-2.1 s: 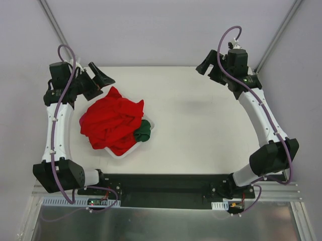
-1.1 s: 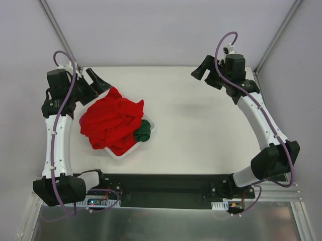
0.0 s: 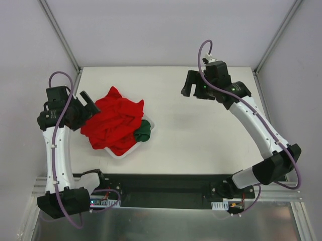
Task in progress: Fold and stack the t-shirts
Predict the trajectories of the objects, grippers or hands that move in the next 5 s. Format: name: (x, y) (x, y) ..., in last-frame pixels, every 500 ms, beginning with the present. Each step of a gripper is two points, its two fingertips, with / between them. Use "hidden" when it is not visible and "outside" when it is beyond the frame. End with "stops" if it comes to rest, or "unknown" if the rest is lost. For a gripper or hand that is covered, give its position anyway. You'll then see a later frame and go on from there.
white plastic laundry basket: (117, 125) (117, 125) (117, 125) (117, 125) (117, 125) (117, 124) (105, 119) (87, 107) (88, 82) (90, 73) (90, 73)
red t-shirt: (113, 116) (113, 116) (113, 116) (113, 116) (113, 116) (113, 116) (101, 111) (83, 101) (84, 77) (87, 69) (87, 69)
red t-shirt: (112, 135) (112, 135) (112, 135) (112, 135) (112, 135) (112, 134) (102, 128) (88, 113) (87, 88) (89, 78) (89, 78)
dark green t-shirt: (141, 131) (141, 131) (141, 131) (141, 131) (141, 131) (141, 130) (130, 119) (113, 99) (109, 74) (107, 65) (106, 66)
pink t-shirt: hidden (91, 117) (91, 117) (91, 117) (91, 117) (91, 117) (80, 117) (67, 113) (72, 88) (75, 77) (75, 77)
robot's left gripper: (86, 122)/(100, 110) (94, 144)/(105, 133) (103, 153)/(109, 144) (107, 153)/(112, 147) (106, 149)/(109, 146) (106, 149)/(108, 147) (105, 144)/(105, 143) (96, 131)/(96, 130) (101, 97)/(101, 96) (104, 86)/(104, 85) (104, 87)/(104, 86)
robot's right gripper: (182, 92)/(199, 94) (185, 107)/(202, 110) (180, 109)/(197, 112) (162, 104)/(178, 106) (130, 97)/(143, 98) (164, 109)/(181, 109) (192, 109)/(210, 113) (197, 109)/(215, 113) (206, 108)/(224, 114) (209, 102)/(228, 107) (206, 103)/(224, 108)

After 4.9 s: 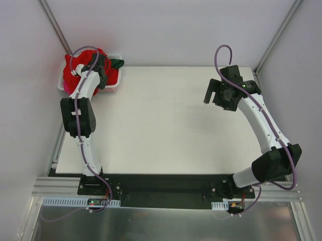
red t-shirt: (87, 69) (87, 70) (88, 70) (88, 70) (88, 71) (88, 71) (88, 71) (88, 71) (87, 66) (83, 59) (124, 97)
robot's left gripper: (104, 87)/(104, 86) (103, 97)/(112, 85) (96, 102)/(110, 90) (96, 112)/(109, 100) (81, 98)/(92, 83) (72, 81)/(82, 67) (74, 74)/(83, 63) (79, 67)/(80, 67) (71, 41)/(72, 41) (71, 31)/(72, 31) (117, 43)/(118, 43)
robot's right gripper: (207, 103)/(225, 108) (200, 100)/(217, 104) (175, 101)/(189, 100) (175, 101)/(189, 102) (209, 94)/(226, 102) (209, 98)/(226, 106) (209, 95)/(225, 103) (207, 93)/(222, 102) (155, 77)/(166, 80) (208, 88)/(225, 94) (228, 93)/(246, 101)

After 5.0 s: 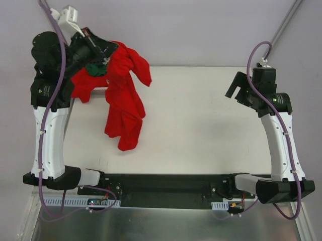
red t-shirt: (125, 97) (156, 123) (156, 126) (156, 126) (156, 126) (156, 126) (160, 123) (164, 121) stops
robot's left gripper: (117, 43)/(118, 43) (159, 92)/(159, 92) (166, 108)/(172, 108) (126, 87)/(144, 82) (118, 138)/(134, 130) (122, 142)/(134, 132) (135, 131)/(144, 125) (144, 121)/(155, 116) (97, 84)/(111, 75) (96, 80)/(109, 71) (139, 119)/(150, 115)
robot's right gripper: (228, 93)/(246, 101) (228, 105)/(246, 112) (216, 108)/(233, 115) (188, 100)/(204, 100) (167, 109)/(183, 108) (168, 105)/(184, 105) (181, 101)/(198, 102) (188, 102)/(206, 103) (179, 103)/(196, 102) (177, 101)/(193, 101) (180, 105)/(198, 105)

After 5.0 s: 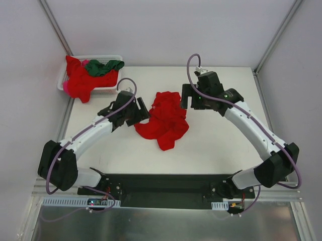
red t-shirt: (165, 121) (165, 121) (165, 121) (165, 121) (165, 121) (165, 121) (165, 121) (167, 119) (172, 109) (174, 92) (172, 104)
robot's left gripper: (139, 120)/(150, 115) (139, 122)/(149, 117) (138, 125)/(148, 119) (135, 124)/(145, 118) (120, 125)/(128, 116) (120, 130)/(129, 122) (122, 133)/(131, 126) (138, 126)/(144, 121) (141, 111)/(141, 111) (125, 69)/(126, 69) (135, 132)/(135, 132)
robot's right gripper: (180, 105)/(198, 105) (176, 105)/(193, 106) (168, 105)/(184, 106) (166, 102)/(183, 103) (154, 101)/(171, 101) (161, 109)/(174, 107) (169, 106)/(169, 106) (179, 96)/(179, 96) (199, 97)/(199, 97) (209, 73)/(210, 73) (202, 101)/(202, 101)

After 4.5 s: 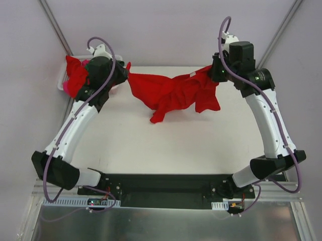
red t-shirt: (175, 91) (172, 103) (169, 114) (167, 124) (167, 124) (167, 124) (167, 124) (166, 129) (166, 129) (166, 88) (169, 81)
robot's left gripper: (127, 71)/(127, 70) (133, 125)/(133, 125) (130, 151)/(146, 146) (130, 91)/(148, 86) (142, 89)/(154, 86) (142, 94)/(152, 92) (147, 95)/(147, 95) (133, 114)/(134, 114) (132, 113)/(132, 113) (106, 47)/(107, 47) (94, 43)/(94, 43)
robot's right gripper: (209, 74)/(209, 74) (203, 99)/(203, 99) (193, 111)/(194, 111) (198, 123)/(214, 126) (209, 120)/(225, 128) (216, 116)/(231, 126) (216, 118)/(231, 127) (211, 120)/(222, 129) (210, 117)/(210, 117) (236, 52)/(236, 52) (240, 56)/(241, 56)

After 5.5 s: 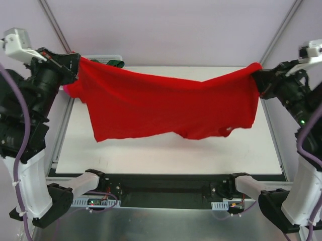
red t-shirt: (168, 102) (162, 151) (162, 152) (162, 152) (162, 152) (162, 152) (162, 152) (158, 126) (159, 140) stops
robot's left gripper: (80, 53)/(81, 52) (121, 117)/(122, 117) (117, 127)/(117, 127) (117, 126)/(117, 126) (117, 126)/(117, 126) (117, 126)/(117, 126) (117, 124)/(117, 124) (102, 80)/(102, 80) (108, 122)/(109, 121) (108, 125)/(109, 125) (110, 125)/(111, 125)
robot's right gripper: (251, 70)/(252, 70) (191, 127)/(191, 127) (173, 145)/(187, 140) (189, 131)/(195, 130) (184, 131)/(187, 131) (183, 137)/(187, 136) (186, 131)/(186, 131) (222, 73)/(222, 73) (189, 124)/(189, 124) (169, 130)/(179, 128) (176, 130)/(184, 128)

